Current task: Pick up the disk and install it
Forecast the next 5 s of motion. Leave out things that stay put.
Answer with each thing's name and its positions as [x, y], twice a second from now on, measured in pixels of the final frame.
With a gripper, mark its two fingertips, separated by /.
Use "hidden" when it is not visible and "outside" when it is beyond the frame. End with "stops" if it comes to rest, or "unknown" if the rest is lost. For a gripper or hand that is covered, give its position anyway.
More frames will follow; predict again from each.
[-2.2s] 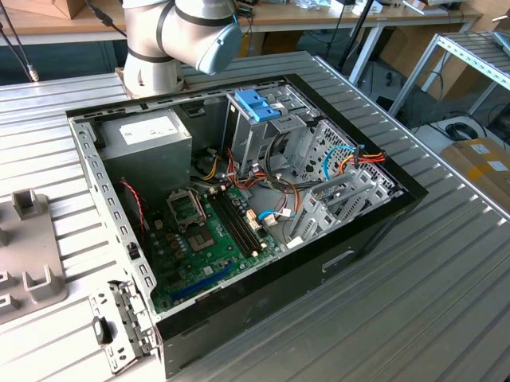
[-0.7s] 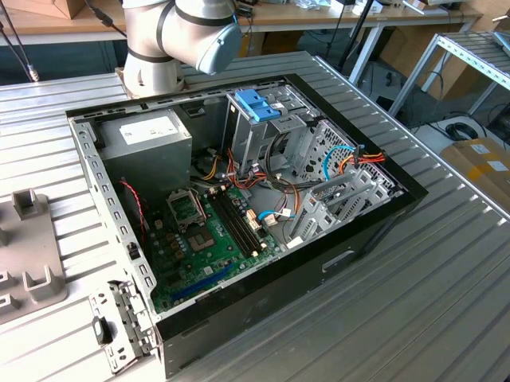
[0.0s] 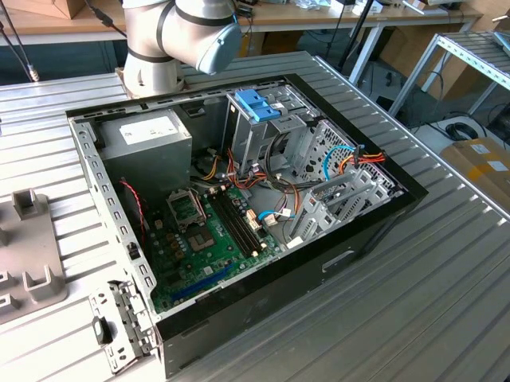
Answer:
hard disk in blue caddy: hidden [1, 125] [1, 123] [2, 120] [3, 119] [3, 118] stops

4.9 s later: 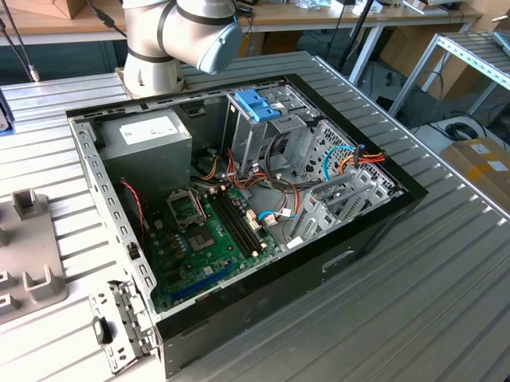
hard disk in blue caddy: [5, 115] [5, 114] [6, 112] [7, 111] [8, 109] [10, 107] [11, 105] [13, 102] [14, 98] [16, 95] [17, 92]

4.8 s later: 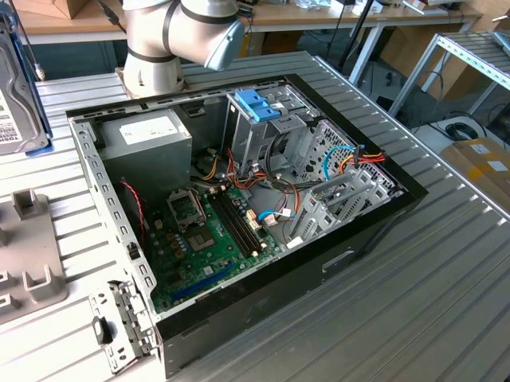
hard disk in blue caddy: [17, 93] [18, 91] [21, 89] [23, 87] [25, 87] [28, 86] [30, 85] [33, 84] [35, 84] stops

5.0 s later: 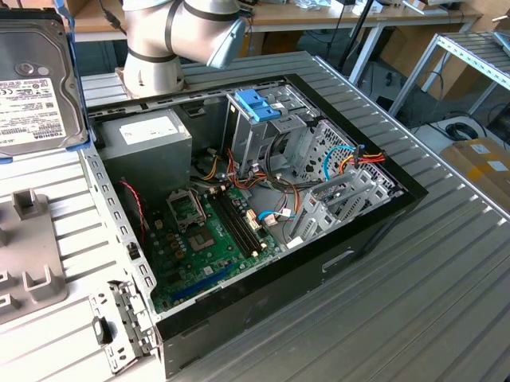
hard disk in blue caddy: [38, 83] [39, 83] [40, 83] [41, 83] [42, 82] [44, 82] [46, 81] [48, 81] [49, 81] stops
gripper: outside outside outside outside outside outside outside outside outside/[3, 75] [2, 55]/[7, 74] [6, 55]/[11, 74]

